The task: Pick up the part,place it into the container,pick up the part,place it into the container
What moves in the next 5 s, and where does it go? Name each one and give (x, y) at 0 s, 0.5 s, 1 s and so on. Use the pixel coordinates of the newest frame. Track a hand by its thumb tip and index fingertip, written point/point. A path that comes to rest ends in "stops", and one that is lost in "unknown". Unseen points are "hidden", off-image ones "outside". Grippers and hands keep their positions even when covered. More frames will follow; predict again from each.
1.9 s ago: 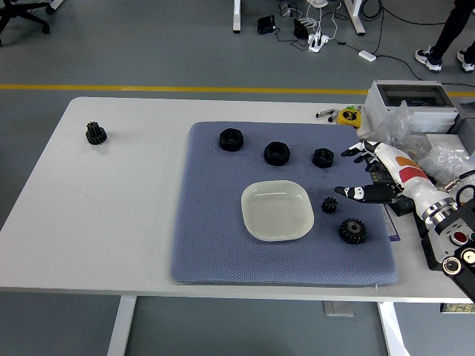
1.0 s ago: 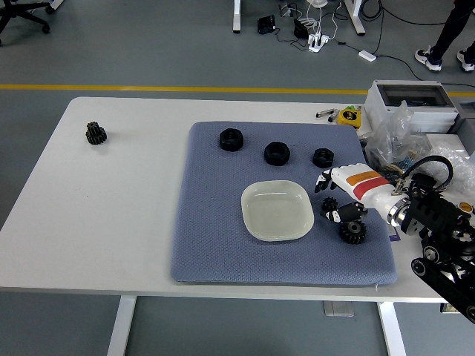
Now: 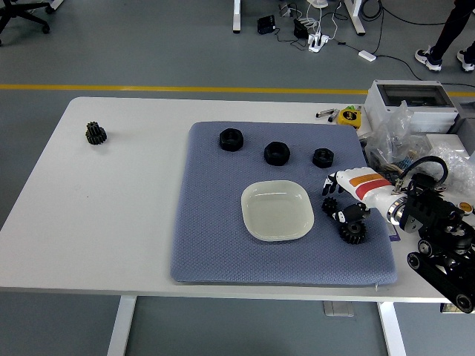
small black gear: (330, 205) (330, 206) (330, 205) (326, 192) (292, 193) (260, 210) (258, 205) (257, 207) stops
white five-fingered robot hand: (328, 214)/(323, 194) (327, 216)/(323, 199) (326, 211)/(324, 198) (322, 199)/(321, 185) (288, 200)/(286, 186) (258, 218)/(255, 204) (255, 213)/(253, 199) (258, 215)/(250, 196) (268, 216)/(248, 177) (306, 195)/(298, 152) (340, 212)/(334, 174)

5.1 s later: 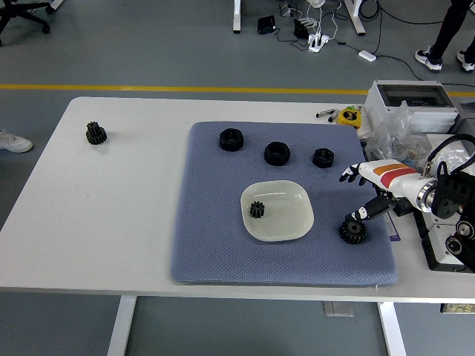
large black gear: (353, 231) (353, 231) (353, 231) (353, 231) (353, 230) (347, 223) (325, 201) (285, 201) (278, 202) stops
white five-fingered robot hand: (346, 217)/(340, 180) (355, 237)/(350, 205) (350, 248)/(344, 215) (351, 247)/(349, 220) (350, 244)/(350, 219) (344, 237)/(345, 211) (322, 217)/(322, 188) (284, 217)/(280, 188) (276, 216)/(274, 190) stops

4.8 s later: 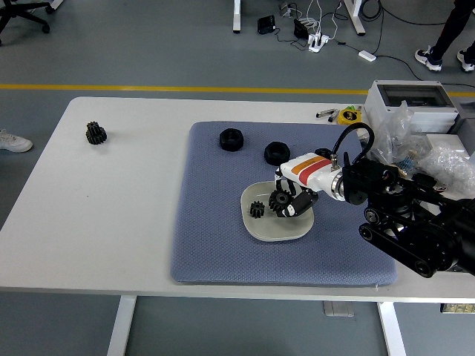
large black gear: (281, 201) (276, 203) (273, 208) (270, 211) stops
white five-fingered robot hand: (278, 214)/(278, 189) (273, 217)/(273, 190) (270, 221)/(271, 196) (268, 222)/(268, 197) (269, 218)/(260, 184) (264, 174)/(260, 131) (317, 116)/(332, 102) (380, 113)/(394, 115) (398, 127)/(397, 141) (411, 144)/(396, 161) (409, 168)/(386, 163)

